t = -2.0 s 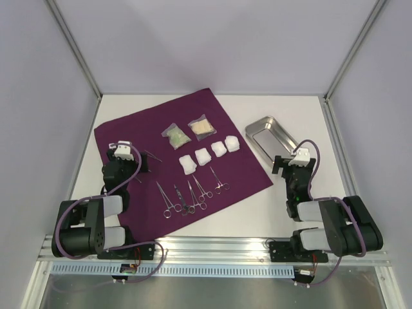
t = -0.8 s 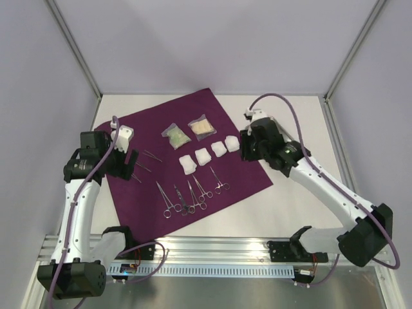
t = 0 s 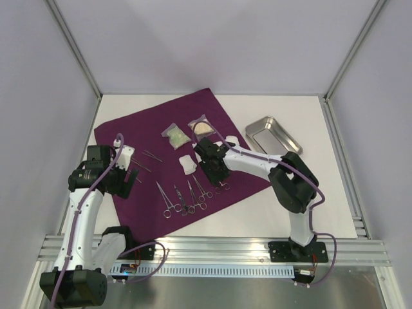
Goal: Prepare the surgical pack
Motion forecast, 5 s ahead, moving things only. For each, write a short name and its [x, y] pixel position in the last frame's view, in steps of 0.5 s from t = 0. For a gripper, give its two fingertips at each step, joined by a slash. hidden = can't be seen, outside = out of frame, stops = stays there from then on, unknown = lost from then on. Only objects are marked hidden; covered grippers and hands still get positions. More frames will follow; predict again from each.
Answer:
small steel scissors: [219, 181] [219, 181] [219, 181] [220, 181] [220, 180] [218, 180] [218, 180] [219, 180] [227, 164] [241, 146] [253, 148]
robot's left gripper: [109, 184]/[129, 192] [109, 183]/[129, 190] [109, 182]/[129, 190] [109, 182]/[129, 189] [109, 182]/[129, 189] [109, 182]/[129, 189] [109, 181]/[129, 189] [109, 182]/[129, 189] [109, 182]/[129, 189] [111, 176]/[130, 184] [117, 166]/[135, 173]
robot's right gripper: [214, 184]/[220, 181] [218, 180]/[221, 178] [217, 182]/[220, 180] [218, 180]/[218, 180] [220, 180]/[220, 180] [219, 178]/[219, 178] [220, 183]/[220, 183] [221, 183]/[221, 183] [221, 173]/[221, 173] [267, 129]/[267, 129] [273, 144]/[273, 144]

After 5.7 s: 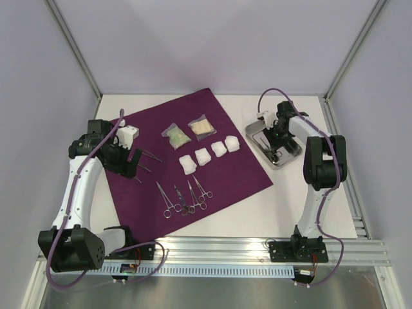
small steel hemostat: [202, 189] [202, 189] [202, 189] [202, 189] [202, 189] [202, 189] [203, 186] [207, 176] [226, 159] [273, 136] [273, 148]
robot's left gripper: [117, 167]/[135, 174] [110, 170]/[129, 178] [105, 183]/[126, 191] [111, 182]/[130, 190] [111, 182]/[131, 190] [111, 182]/[131, 190] [111, 182]/[131, 190] [111, 182]/[131, 190] [112, 178]/[132, 186] [116, 162]/[135, 171] [117, 162]/[136, 171]
robot's right gripper: [273, 150]/[275, 148] [269, 119]/[280, 117] [207, 177]/[210, 175] [202, 191]/[203, 190] [202, 189]/[202, 188] [203, 189]/[203, 189] [203, 189]/[203, 189] [203, 186]/[203, 186] [227, 147]/[227, 147] [277, 135]/[277, 135] [276, 148]/[276, 148]

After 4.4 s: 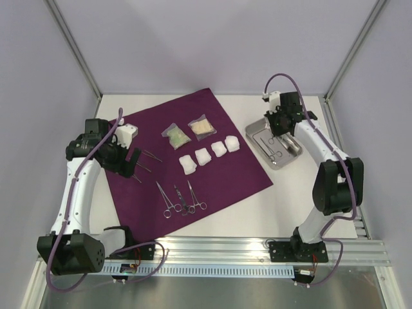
small steel hemostat: [273, 133] [273, 147] stops
steel needle holder: [195, 199] [195, 199] [195, 199] [195, 199] [195, 199] [195, 199] [195, 199] [195, 199] [195, 199] [202, 185] [215, 159]
robot's left gripper: [115, 164]/[134, 173] [117, 162]/[136, 171] [117, 162]/[135, 171] [116, 162]/[135, 171] [115, 162]/[134, 171] [109, 179]/[129, 188] [108, 192]/[128, 201] [109, 191]/[128, 199] [109, 191]/[129, 199] [109, 189]/[129, 198] [109, 186]/[128, 195]
robot's right gripper: [272, 132]/[272, 132] [276, 146]/[276, 146] [276, 151]/[276, 151] [277, 151]/[277, 150] [277, 142]/[283, 140] [229, 151]/[235, 148] [196, 194]/[198, 193] [195, 201]/[196, 200] [196, 199]/[197, 199] [197, 197]/[197, 197] [211, 162]/[211, 162]

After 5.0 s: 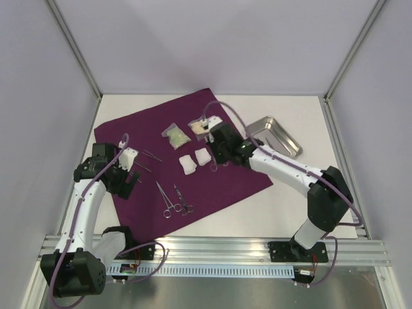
steel needle holder: [216, 157] [275, 136] [278, 148] stops
robot's left gripper: [109, 185]/[128, 194] [110, 174]/[130, 183] [112, 175]/[131, 184] [112, 173]/[131, 182] [111, 173]/[130, 182] [107, 184]/[127, 193] [106, 191]/[126, 200] stops
robot's right gripper: [217, 156]/[217, 156] [276, 136]/[276, 136] [280, 148]/[280, 148] [280, 149]/[281, 148] [278, 129]/[283, 127] [212, 165]/[220, 161] [182, 203]/[187, 200] [181, 204]/[184, 201] [183, 203]/[186, 201] [184, 202]/[184, 202] [186, 201]/[186, 200]

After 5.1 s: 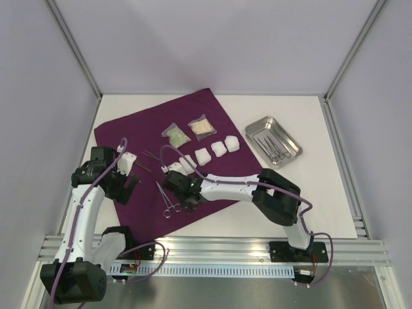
dark steel scissors: [187, 199] [189, 193] [227, 172] [265, 152] [282, 144] stops
long steel forceps: [167, 201] [167, 201] [167, 201] [167, 201] [167, 201] [167, 201] [167, 201] [167, 201] [168, 200] [171, 196] [173, 193]
robot's left gripper: [106, 191]/[126, 200] [106, 191]/[126, 200] [105, 188]/[126, 197] [107, 181]/[126, 191] [108, 178]/[128, 187] [109, 178]/[128, 187] [108, 179]/[128, 188] [105, 189]/[126, 198] stops
robot's right gripper: [187, 200]/[188, 200] [188, 193]/[189, 193] [238, 138]/[239, 138] [282, 142]/[282, 142] [282, 147]/[282, 147] [279, 144]/[284, 141] [231, 139]/[237, 137] [175, 197]/[177, 195] [171, 202]/[172, 201] [170, 200]/[170, 200] [175, 196]/[175, 196]

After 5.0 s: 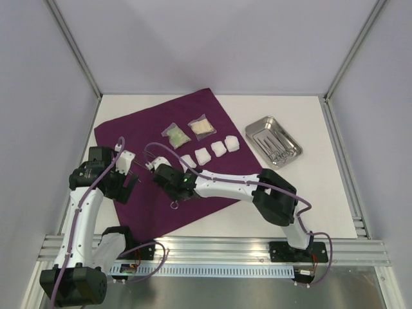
long steel forceps: [173, 192] [184, 191] [188, 192] [188, 192] [187, 192] [190, 190] [195, 185] [209, 170] [221, 169] [227, 172] [227, 172]
robot's right gripper: [175, 192]/[175, 192] [191, 179]/[191, 179] [188, 187]/[190, 186] [192, 193]/[193, 191] [191, 192]/[192, 191] [196, 191]/[196, 191] [198, 186]/[198, 186] [210, 175]/[210, 175] [225, 175]/[227, 174] stops

